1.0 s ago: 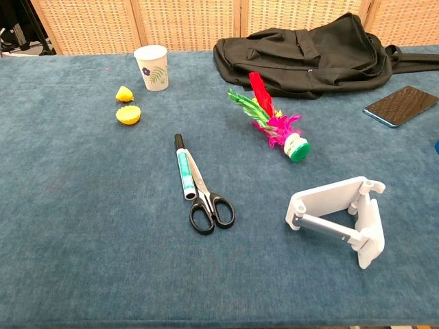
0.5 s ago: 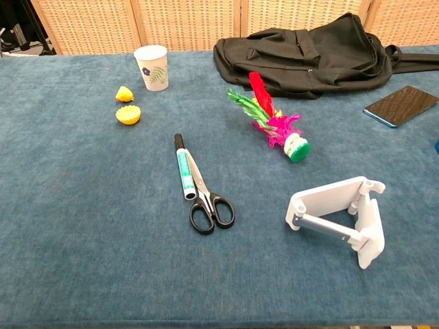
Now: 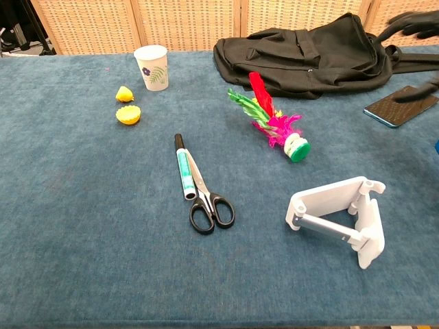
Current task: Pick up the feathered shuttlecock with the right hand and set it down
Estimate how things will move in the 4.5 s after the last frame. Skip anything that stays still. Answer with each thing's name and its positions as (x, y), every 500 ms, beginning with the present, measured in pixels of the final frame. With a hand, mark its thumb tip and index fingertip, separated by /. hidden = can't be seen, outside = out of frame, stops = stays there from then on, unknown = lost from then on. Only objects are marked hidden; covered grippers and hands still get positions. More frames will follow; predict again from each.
colorful feathered shuttlecock: (273, 121) (273, 121) (273, 121) (271, 122) (270, 121) (264, 99) (268, 75) (290, 87) (299, 91) (301, 94)
five-fingered robot hand: (396, 99)/(375, 42) (287, 72)/(287, 50) (257, 84)/(261, 69) (253, 89)/(259, 77) (254, 91)/(260, 80) (257, 68)/(264, 56) (276, 47)/(283, 32) (303, 61)/(309, 43) (317, 72)/(319, 32) (322, 81)/(319, 9)

